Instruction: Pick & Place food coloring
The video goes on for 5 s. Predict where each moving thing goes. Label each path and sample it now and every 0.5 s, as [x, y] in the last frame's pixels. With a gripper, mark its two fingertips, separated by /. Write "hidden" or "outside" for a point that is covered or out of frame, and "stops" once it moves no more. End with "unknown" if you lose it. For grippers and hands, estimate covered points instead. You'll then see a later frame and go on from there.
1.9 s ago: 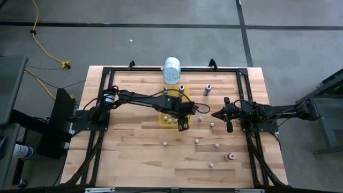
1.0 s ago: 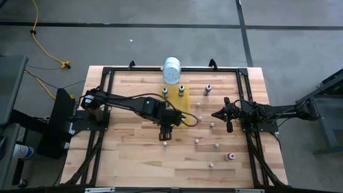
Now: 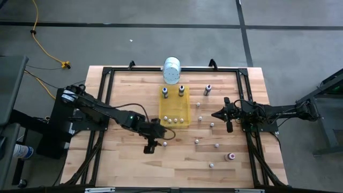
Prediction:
robot's left gripper: [163, 138]/[161, 145] [164, 139]/[162, 145] [167, 140]/[165, 147] [167, 141]/[165, 147] [168, 141]/[166, 146] [167, 144]/[166, 145] [168, 142]/[168, 142] [168, 129]/[168, 130] [169, 104]/[169, 105] [177, 101]/[178, 101] [182, 105]/[182, 106]

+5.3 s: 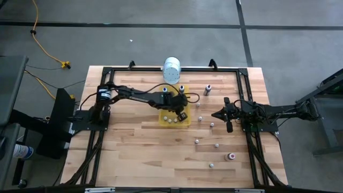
robot's left gripper: [183, 107]/[183, 107] [183, 107]/[184, 108] [182, 106]/[184, 110] [183, 100]/[185, 105] [187, 109]/[188, 115] [191, 133]/[190, 138] [194, 139]/[193, 144] [197, 141]/[196, 146] [198, 137]/[197, 142] [199, 138]/[198, 143] [201, 138]/[200, 144]

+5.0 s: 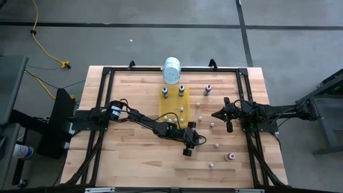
robot's left gripper: [201, 138]/[200, 144] [202, 140]/[201, 145] [201, 142]/[201, 143] [195, 123]/[196, 124] [179, 109]/[180, 110] [173, 100]/[174, 100] [175, 102]/[176, 103] [174, 106]/[175, 107] [175, 107]/[176, 109] [174, 107]/[179, 110] [177, 102]/[181, 107]

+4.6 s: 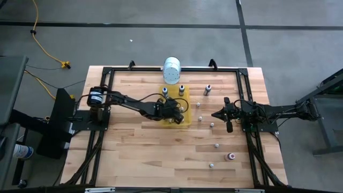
robot's left gripper: [175, 106]/[179, 110] [178, 103]/[181, 108] [190, 136]/[188, 143] [197, 145]/[194, 152] [209, 152]/[206, 159] [211, 163]/[208, 169] [216, 165]/[213, 172] [215, 163]/[212, 170] stops

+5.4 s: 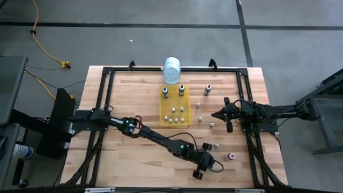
small white-capped food coloring bottle: hidden hidden hidden hidden [211, 142] [204, 123] [196, 107] [186, 107] [176, 107] [168, 107] [168, 108]
robot's left gripper: [213, 164]/[212, 167] [213, 165]/[213, 167] [213, 164]/[213, 165] [214, 157]/[214, 158] [210, 145]/[210, 147] [201, 126]/[201, 127] [192, 111]/[192, 112] [175, 104]/[176, 105] [171, 107]/[171, 108] stops

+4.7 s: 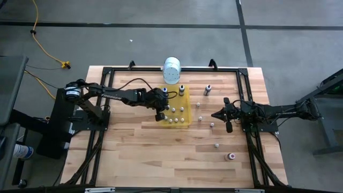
robot's left gripper: [169, 106]/[169, 107] [169, 107]/[169, 108] [169, 109]/[169, 110] [169, 108]/[169, 110] [169, 108]/[169, 110] [169, 104]/[169, 107] [169, 103]/[169, 106] [164, 103]/[164, 103] [148, 102]/[148, 102] [134, 98]/[134, 98] [127, 98]/[127, 98]

